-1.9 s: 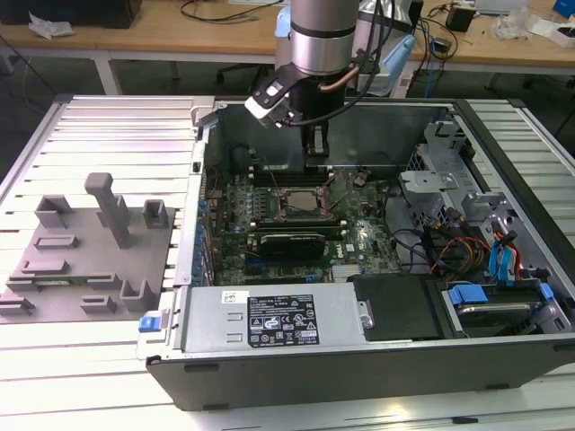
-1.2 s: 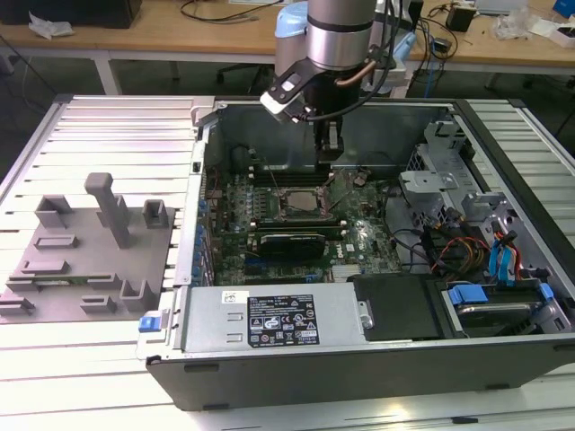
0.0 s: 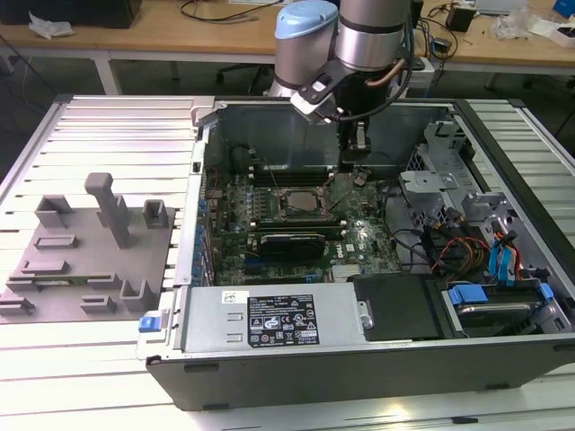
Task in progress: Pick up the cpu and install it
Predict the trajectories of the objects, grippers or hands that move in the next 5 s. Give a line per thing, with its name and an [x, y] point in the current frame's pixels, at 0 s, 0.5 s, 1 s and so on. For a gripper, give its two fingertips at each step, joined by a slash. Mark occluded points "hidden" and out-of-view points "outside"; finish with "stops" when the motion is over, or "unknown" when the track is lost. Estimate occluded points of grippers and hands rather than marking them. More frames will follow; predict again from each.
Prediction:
metal CPU socket load plate: [339, 190] [339, 190] [339, 190] [339, 190] [339, 190] [338, 190] [335, 188] [329, 186] [320, 187] [305, 198] [302, 200]
gripper: [344, 172]/[344, 172] [362, 172]/[361, 172] [366, 176]/[366, 176] [365, 180]/[365, 180] [365, 182]/[364, 181] [363, 182]/[363, 181] [355, 182]/[355, 182] [345, 182]/[345, 182] [336, 182]/[336, 182] [328, 182]/[328, 182] [327, 182]/[327, 182]

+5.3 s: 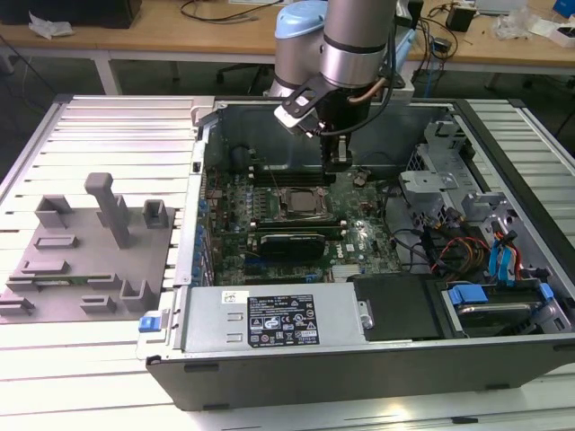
gripper: [326, 183]/[326, 182] [318, 187]/[318, 187] [310, 191]/[310, 191] stops

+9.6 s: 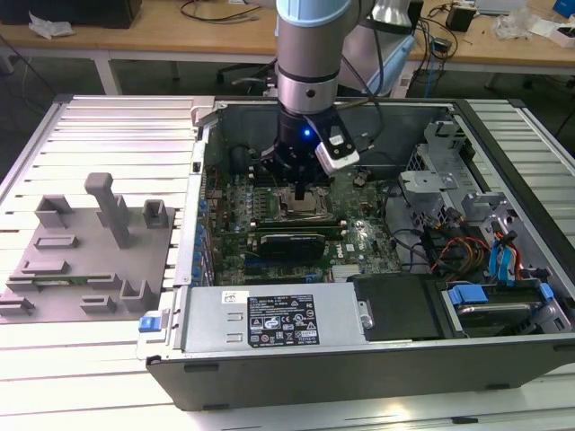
gripper: [300, 198]/[299, 198] [294, 200]/[293, 200] [287, 203]/[287, 203] [286, 205]/[286, 205] [286, 205]/[286, 205] [286, 205]/[286, 205] [286, 206]/[286, 206] [286, 207]/[286, 207] [286, 207]/[285, 207] [286, 206]/[286, 206] [286, 200]/[286, 200]

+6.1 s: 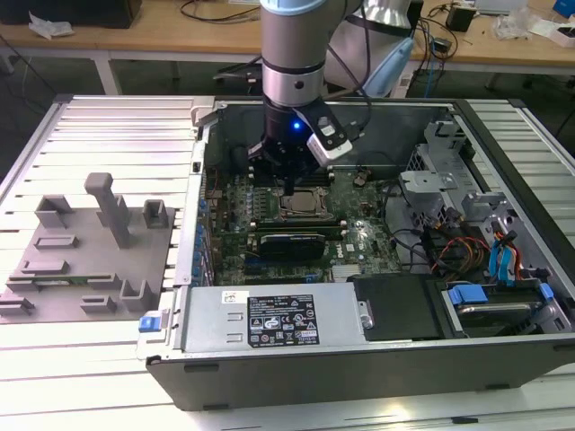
gripper: [289, 194]/[288, 194] [294, 194]/[294, 194] [300, 194]/[299, 194] [307, 193]/[306, 193] [308, 193]/[307, 193] [308, 193]/[307, 193] [307, 193]/[307, 193] [304, 194]/[304, 194] [299, 194]/[299, 194] [292, 194]/[291, 194] [284, 194]/[284, 194]

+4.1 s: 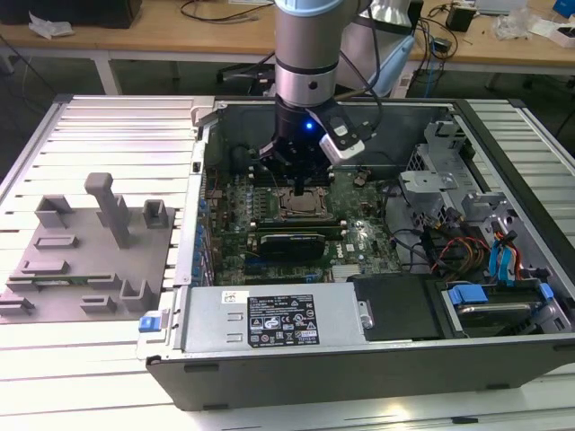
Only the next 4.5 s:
gripper: [299, 194]/[298, 194] [290, 194]/[290, 194] [284, 194]/[283, 194] [283, 193]/[283, 193] [283, 189]/[283, 189] [284, 183]/[283, 183] [283, 181]/[283, 181] [271, 181]/[270, 181] [264, 181]/[264, 181] [262, 181]/[262, 181]

